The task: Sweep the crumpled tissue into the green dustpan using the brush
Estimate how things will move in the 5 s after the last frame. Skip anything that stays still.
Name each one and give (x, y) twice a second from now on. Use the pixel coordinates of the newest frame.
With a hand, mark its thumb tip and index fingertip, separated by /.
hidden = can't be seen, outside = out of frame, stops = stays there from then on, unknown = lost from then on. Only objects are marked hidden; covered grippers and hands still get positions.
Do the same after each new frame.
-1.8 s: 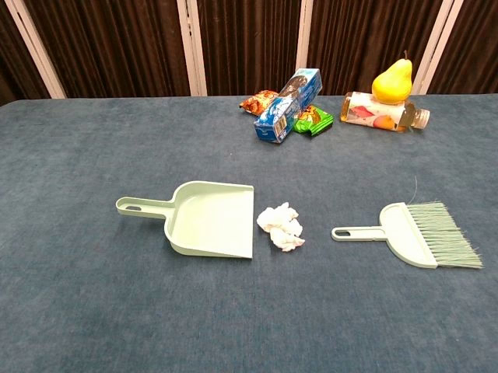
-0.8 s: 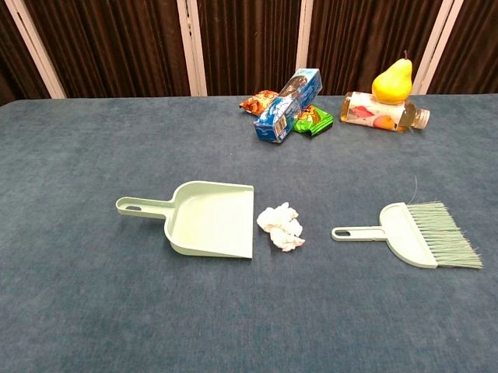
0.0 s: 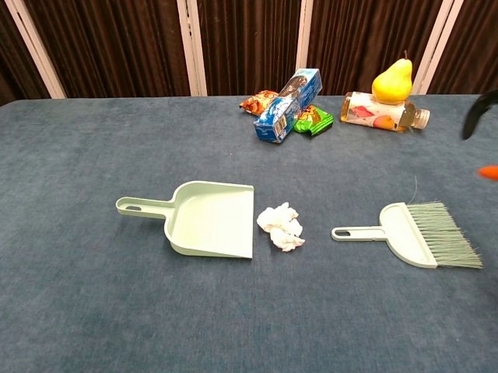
green hand brush: (416, 235) (416, 235) (416, 235) (416, 235) (415, 235) (408, 231) (388, 207) (371, 174) (380, 161) (388, 156) (393, 155)
left robot hand: outside outside outside outside outside outside outside outside (39, 176)/(66, 129) (99, 207)/(119, 180) (128, 218)/(145, 197)
right robot hand: (480, 172)/(465, 138) (370, 239)/(358, 207) (353, 243)/(344, 214) (365, 242)/(357, 219) (374, 241)/(367, 222) (370, 232)/(365, 217) (363, 195)/(358, 182) (365, 148)/(359, 139) (377, 133)/(371, 125) (388, 128)/(382, 121) (395, 128)/(388, 121)

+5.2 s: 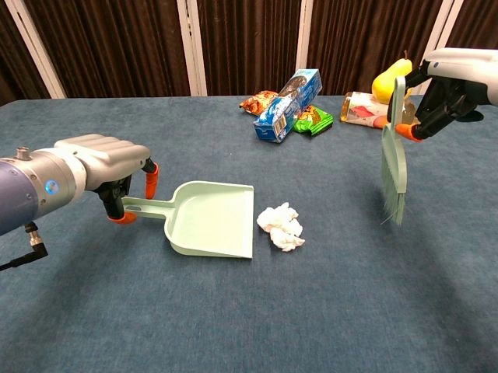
green dustpan: (202, 218) (207, 224) (217, 226) (220, 229) (223, 232) (222, 232) (223, 235) (232, 239) (243, 241) (240, 238) (236, 240)
green hand brush: (394, 155) (386, 164) (366, 181) (333, 198) (282, 202) (251, 167) (335, 176) (303, 215) (245, 198) (254, 140) (287, 133)
crumpled white tissue: (282, 226) (282, 226) (285, 228) (286, 227) (258, 234) (232, 242) (232, 245) (244, 250) (230, 249) (240, 249) (241, 254)
left robot hand: (133, 218)/(149, 198) (145, 221)/(157, 203) (155, 221)/(165, 204) (158, 225)/(168, 208) (160, 228)/(170, 211) (160, 232)/(170, 214) (160, 232)/(171, 213) (169, 235)/(180, 217) (180, 239)/(190, 221) (177, 236)/(187, 218) (168, 243)/(189, 192)
right robot hand: (397, 128)/(390, 121) (389, 134)/(382, 126) (367, 153)/(360, 144) (327, 171)/(321, 162) (277, 171)/(272, 162) (249, 132)/(246, 126) (331, 145)/(326, 138) (289, 182)/(290, 170) (241, 159)/(240, 153) (254, 98)/(258, 92) (286, 95)/(290, 87)

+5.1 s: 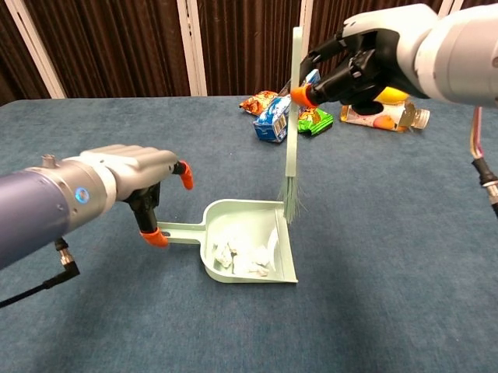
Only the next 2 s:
green hand brush: (293, 132) (384, 127) (447, 180) (387, 220) (387, 220)
left robot hand: (166, 244)/(189, 187) (106, 183)/(135, 120) (16, 165)/(52, 87) (0, 171)/(19, 97) outside
right robot hand: (293, 94)/(296, 85) (387, 97)/(386, 85) (446, 158)/(438, 145) (411, 209)/(383, 138) (496, 198)/(492, 128)

